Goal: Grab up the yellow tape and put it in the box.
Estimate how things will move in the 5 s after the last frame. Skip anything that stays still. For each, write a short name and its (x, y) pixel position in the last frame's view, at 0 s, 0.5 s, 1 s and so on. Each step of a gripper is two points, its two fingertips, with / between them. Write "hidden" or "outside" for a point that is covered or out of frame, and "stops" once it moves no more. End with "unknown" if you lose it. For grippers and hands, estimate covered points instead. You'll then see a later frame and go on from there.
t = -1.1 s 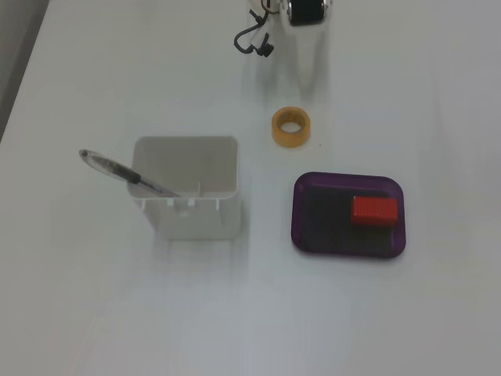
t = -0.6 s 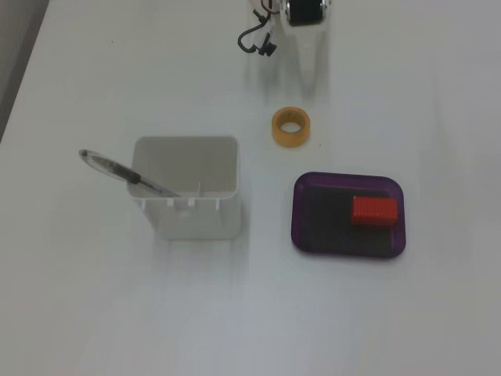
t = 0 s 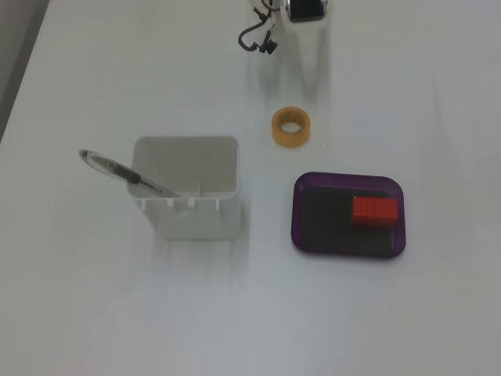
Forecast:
yellow tape roll: (290, 127) (290, 127) (290, 127) (291, 127) (291, 128) (291, 128) (291, 130) (293, 130) (293, 130) (294, 125) (318, 114)
gripper: (311, 71)/(311, 71) (310, 72)/(311, 76) (293, 97)/(293, 109) (286, 100)/(286, 106) (288, 103)/(288, 106) (288, 96)/(289, 100) (288, 96)/(289, 106) (290, 92)/(291, 103) (289, 99)/(290, 109) (290, 104)/(291, 113) (308, 101)/(308, 101)

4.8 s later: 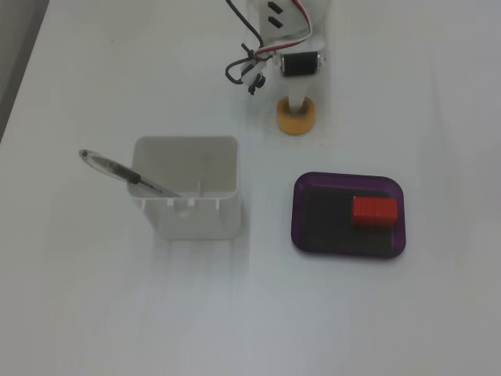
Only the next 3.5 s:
yellow tape roll: (296, 115) (363, 111) (337, 159) (321, 191) (322, 196) stops
gripper: (295, 104)/(295, 105) (357, 104)/(357, 104) (347, 158)/(347, 158) (322, 176)/(322, 177) (324, 178)/(327, 191) (335, 76)/(340, 85) (315, 60)/(318, 65) (311, 81)/(314, 83)

